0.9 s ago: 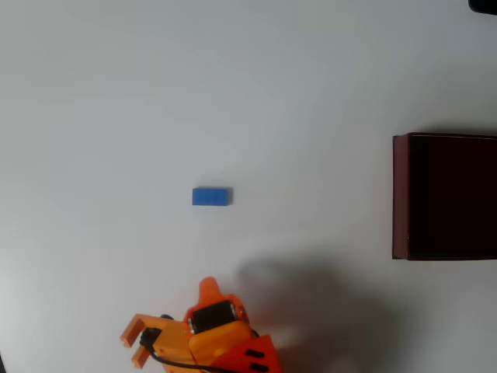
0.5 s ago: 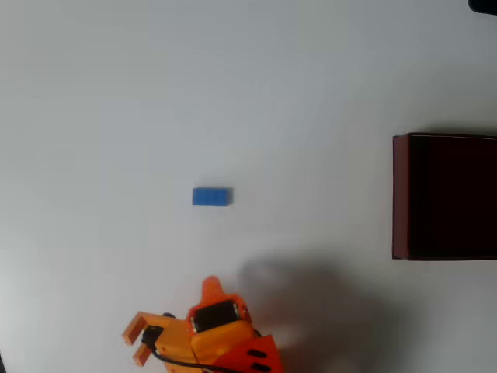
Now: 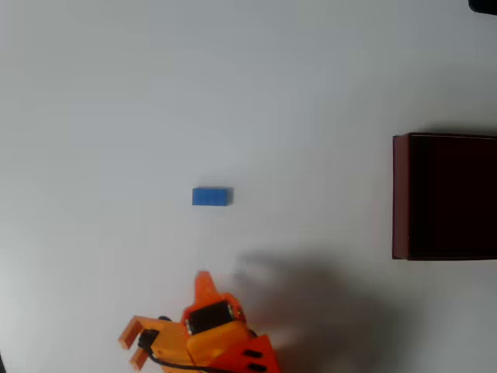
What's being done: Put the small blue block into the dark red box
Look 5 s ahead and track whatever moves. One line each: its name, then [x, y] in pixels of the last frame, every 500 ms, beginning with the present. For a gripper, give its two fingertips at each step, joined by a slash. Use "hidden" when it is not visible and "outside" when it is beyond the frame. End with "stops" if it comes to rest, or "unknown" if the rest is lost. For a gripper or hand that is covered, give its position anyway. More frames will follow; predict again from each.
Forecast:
small blue block: [210, 197] [210, 197] [210, 197] [210, 197] hidden hidden hidden hidden hidden hidden [479, 166]
orange robot gripper: [203, 272]/[208, 288] [194, 244]/[206, 288] [216, 214]/[221, 257] [216, 188]/[219, 230] [209, 178]/[212, 218] [208, 181]/[211, 212] [210, 187]/[210, 206] [333, 188]/[326, 207] [456, 189]/[441, 207] [424, 188]/[411, 213] [354, 186]/[345, 219]

